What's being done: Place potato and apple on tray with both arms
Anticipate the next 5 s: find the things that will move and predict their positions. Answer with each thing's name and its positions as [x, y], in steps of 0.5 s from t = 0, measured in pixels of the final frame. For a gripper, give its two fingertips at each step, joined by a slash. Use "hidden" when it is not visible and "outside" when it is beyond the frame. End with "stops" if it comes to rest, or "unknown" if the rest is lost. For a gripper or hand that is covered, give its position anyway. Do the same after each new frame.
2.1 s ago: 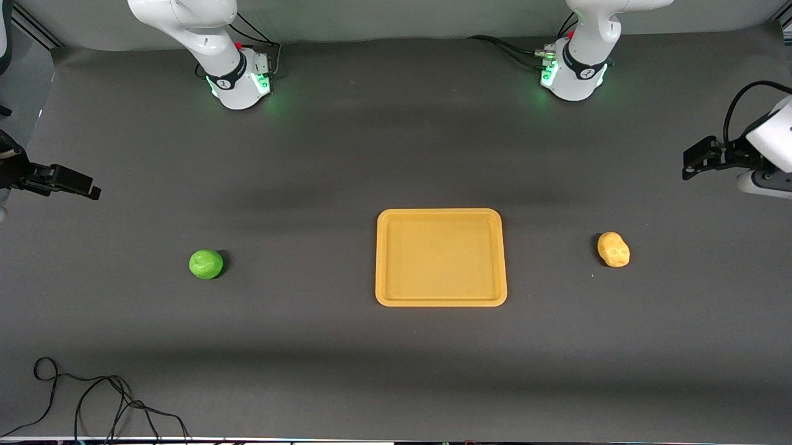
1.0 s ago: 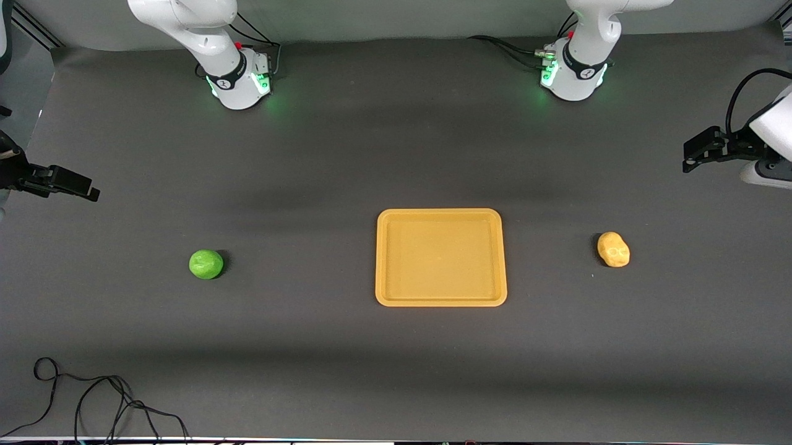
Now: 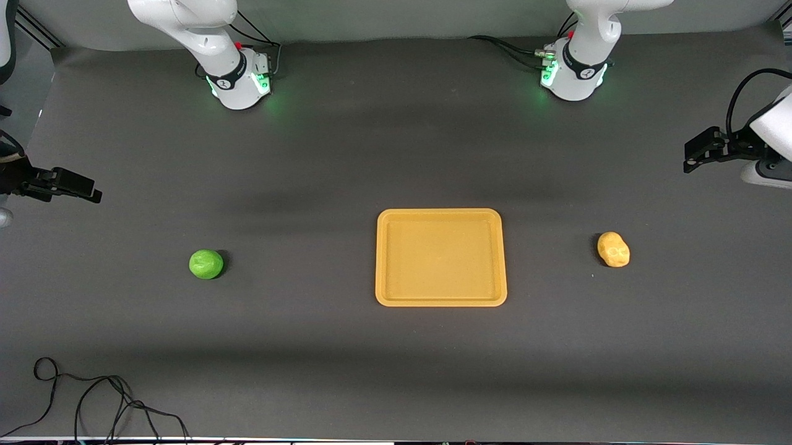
yellow potato: [614, 248] [614, 248] [614, 248] [614, 248] [614, 248] [615, 249] [616, 249] [617, 249] [612, 247] [585, 241] [538, 235]
robot's left gripper: [687, 168]/[741, 176] [669, 203]/[718, 210] [635, 250]/[676, 256] [614, 262]/[651, 267] [604, 253]/[638, 257] [609, 250]/[643, 254] [601, 250]/[632, 253] [600, 251]/[628, 255] [600, 252]/[620, 254] [573, 242]/[594, 243] [524, 239]/[545, 237]

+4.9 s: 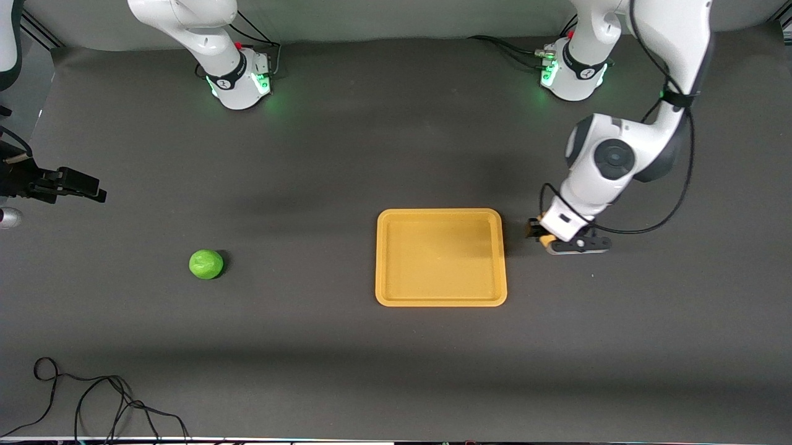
yellow potato: [549, 235] [505, 237] [481, 239] [477, 240] stops
robot's left gripper: [537, 239]/[558, 238] [491, 241]/[512, 238] [469, 245]/[489, 241] [460, 247]/[479, 243] [455, 249]/[485, 242] [462, 253]/[494, 246] [522, 236]/[562, 232] [620, 202]/[664, 204] [688, 180]/[733, 186] [694, 184]/[740, 187] [696, 185]/[744, 187]
robot's right gripper: [58, 198]/[103, 198] [58, 198]/[103, 197] [58, 198]/[103, 197] [58, 198]/[103, 198] [58, 198]/[103, 198] [58, 198]/[103, 198] [77, 216]/[119, 216] [139, 249]/[175, 248] [174, 259]/[206, 259] [185, 263]/[216, 263] [189, 263]/[214, 263]

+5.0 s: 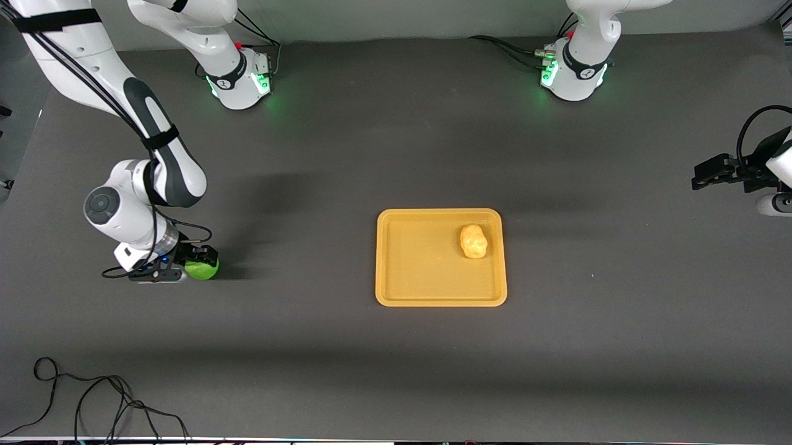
green apple: [202, 263] [176, 256] [192, 249] [294, 245] [397, 240] [425, 244] [428, 248] [428, 251] [427, 255] stops
robot's right gripper: [189, 264]/[213, 263] [144, 261]/[174, 260] [186, 245]/[220, 243] [347, 219]/[379, 224] [401, 233]/[429, 237] [408, 240]/[434, 244] [409, 246]/[434, 249] [414, 250]/[440, 253] [412, 255]/[438, 258] [408, 257]/[438, 260] [399, 248]/[435, 254]

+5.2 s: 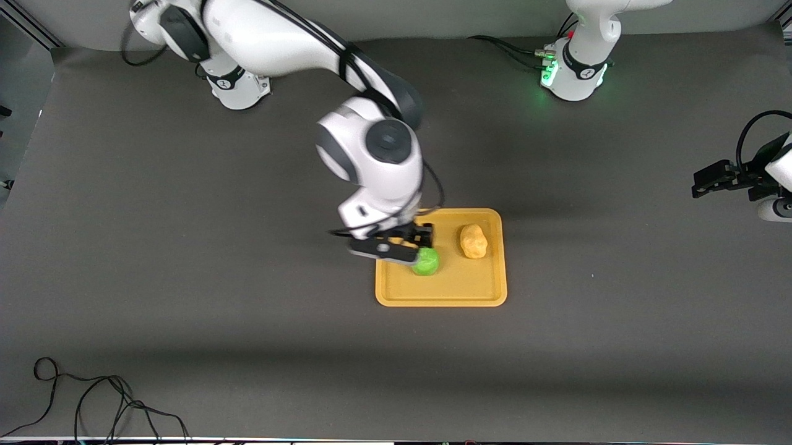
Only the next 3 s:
robot's right gripper: [377, 241]/[416, 249] [251, 228]/[299, 232] [95, 202]/[146, 201] [51, 194]/[99, 197] [45, 194]/[93, 196] [50, 188]/[98, 189] [49, 183]/[98, 182]

